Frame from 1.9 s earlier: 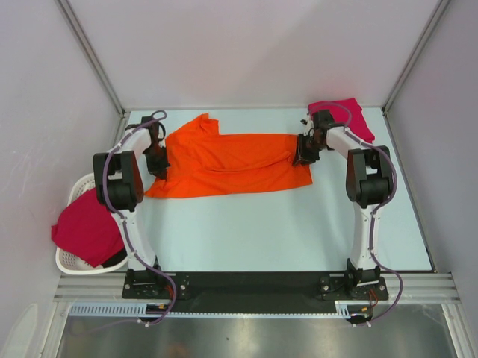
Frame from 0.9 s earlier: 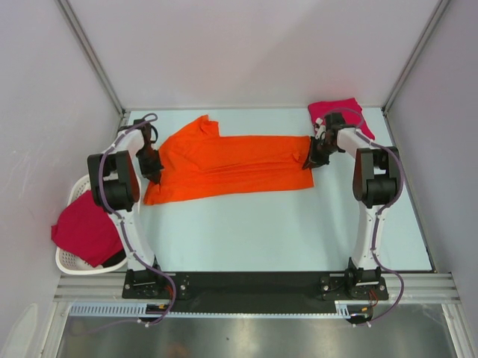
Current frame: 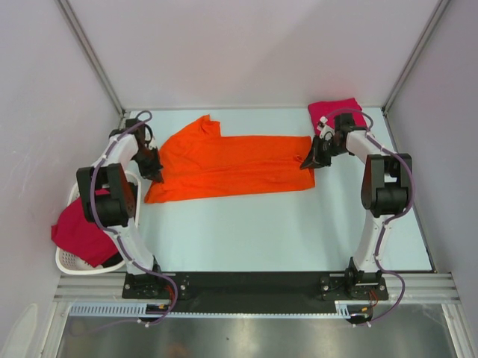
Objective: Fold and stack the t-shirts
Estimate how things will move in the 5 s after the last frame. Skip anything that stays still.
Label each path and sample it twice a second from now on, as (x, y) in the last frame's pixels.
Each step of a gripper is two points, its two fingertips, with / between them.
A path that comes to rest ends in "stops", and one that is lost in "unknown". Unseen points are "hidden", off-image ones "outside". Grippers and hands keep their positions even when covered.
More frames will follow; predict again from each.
robot's left gripper: (162, 182)/(162, 182) (161, 188)/(161, 188) (159, 197)/(159, 197) (151, 204)/(174, 196) (154, 173)/(156, 173) (183, 183)/(183, 183) (173, 190)/(173, 190) (161, 134)/(178, 127) (188, 155)/(188, 155) (199, 176)/(199, 176) (199, 183)/(199, 183)
robot's right gripper: (302, 168)/(302, 168) (306, 174)/(306, 174) (312, 192)/(312, 192) (306, 195)/(324, 203) (315, 181)/(315, 181) (298, 187)/(298, 187) (307, 194)/(307, 194) (309, 127)/(311, 128) (304, 169)/(304, 169) (296, 180)/(296, 180) (295, 185)/(295, 185)

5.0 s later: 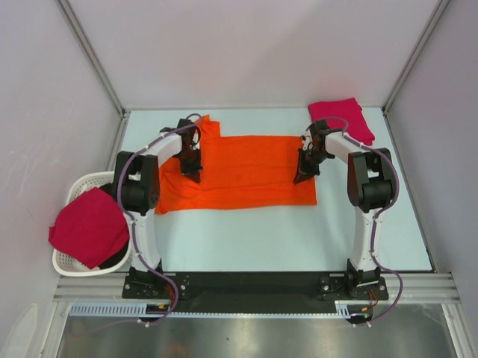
orange t-shirt: (227, 170) (230, 180) (229, 191) stops
robot's left gripper: (199, 182)/(199, 182) (200, 203)/(200, 203) (197, 220)/(198, 220) (193, 146)/(193, 146) (201, 158)/(201, 158) (194, 164)/(194, 164) (184, 168)/(184, 168) (183, 166)/(183, 166) (179, 127)/(189, 121) (180, 138)/(191, 128) (177, 140)/(187, 130)
robot's right gripper: (295, 184)/(295, 184) (295, 200)/(295, 200) (299, 209)/(299, 209) (297, 140)/(297, 140) (292, 161)/(292, 161) (293, 162)/(293, 162) (311, 162)/(311, 162) (313, 163)/(313, 163) (314, 120)/(314, 120) (329, 133)/(329, 133) (315, 140)/(318, 143)

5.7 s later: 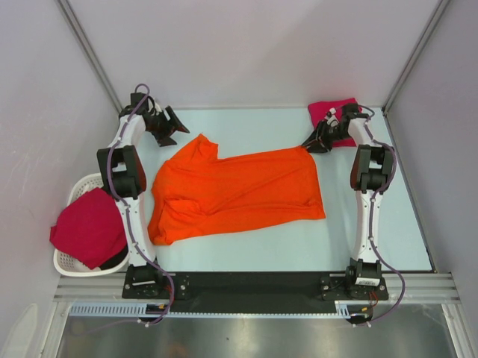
orange t-shirt: (232, 192) (232, 192) (232, 192) (232, 190) (232, 187) (231, 184) (229, 181) (229, 185) (229, 188) stops
robot's left gripper: (177, 143)/(188, 132) (175, 143)/(188, 131) (174, 144)/(186, 131) (191, 145)/(200, 134) (201, 145)/(201, 145) (170, 130)/(170, 130) (173, 135)/(173, 135) (168, 142)/(168, 142) (168, 159)/(168, 159) (167, 171)/(167, 171) (157, 182)/(176, 169)
robot's right gripper: (301, 147)/(305, 152) (299, 152)/(299, 152) (300, 154)/(300, 154) (300, 154)/(300, 154) (301, 154)/(301, 154) (309, 147)/(309, 147) (303, 146)/(303, 146) (299, 151)/(299, 151) (302, 161)/(302, 161) (298, 162)/(298, 162) (299, 172)/(299, 172)

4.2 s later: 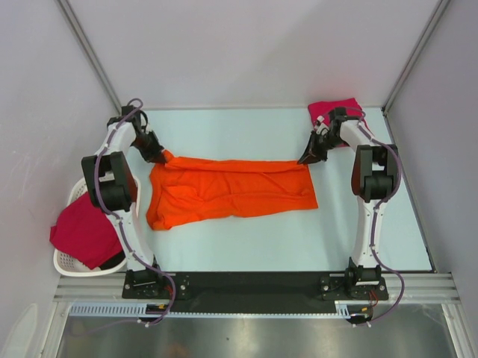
robot's left gripper: (167, 163)/(167, 163) (165, 182)/(171, 178) (157, 165)/(176, 152) (160, 164)/(178, 153) (156, 172)/(172, 163) (159, 174)/(170, 169) (161, 178)/(165, 177) (165, 177)/(165, 177) (154, 194)/(162, 192) (158, 171)/(179, 168) (172, 178)/(189, 177)
robot's right gripper: (299, 164)/(299, 164) (298, 169)/(298, 169) (298, 168)/(298, 168) (298, 167)/(298, 167) (297, 166)/(297, 166) (298, 166)/(298, 166) (299, 165)/(299, 165) (299, 165)/(299, 165) (292, 157)/(306, 167) stops

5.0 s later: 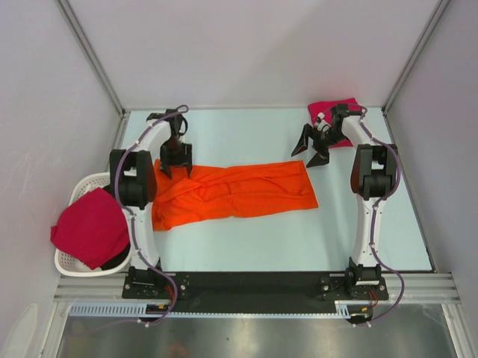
robot's left gripper: (172, 178)/(189, 177) (176, 182)/(190, 181) (187, 184)/(187, 184) (184, 192)/(184, 192) (180, 193)/(193, 194) (185, 182)/(198, 183) (171, 176)/(182, 175) (182, 185)/(190, 184) (183, 179)/(183, 179) (169, 196)/(193, 193) (171, 178)/(195, 175)
robot's right gripper: (293, 156)/(307, 166) (293, 156)/(307, 166) (293, 156)/(307, 166) (293, 156)/(307, 166) (293, 156)/(307, 166) (293, 157)/(307, 167) (293, 157)/(306, 167) (292, 157)/(306, 168) (290, 158)/(304, 168) (289, 157)/(303, 167) (289, 149)/(301, 158)

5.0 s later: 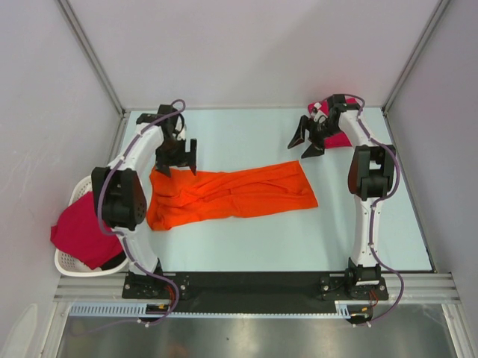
robot's left gripper: (171, 176)/(194, 174) (167, 183)/(190, 179) (168, 184)/(190, 181) (168, 184)/(191, 181) (168, 185)/(191, 181) (168, 187)/(190, 184) (171, 190)/(193, 186) (174, 186)/(197, 182) (189, 172)/(189, 172) (176, 186)/(190, 184) (183, 180)/(183, 180)
robot's right gripper: (288, 148)/(301, 157) (288, 153)/(300, 160) (291, 170)/(300, 176) (290, 164)/(299, 169) (288, 166)/(293, 168) (291, 168)/(291, 168) (297, 173)/(297, 173) (294, 183)/(303, 190) (290, 157)/(290, 157) (277, 183)/(277, 183) (287, 183)/(287, 183)

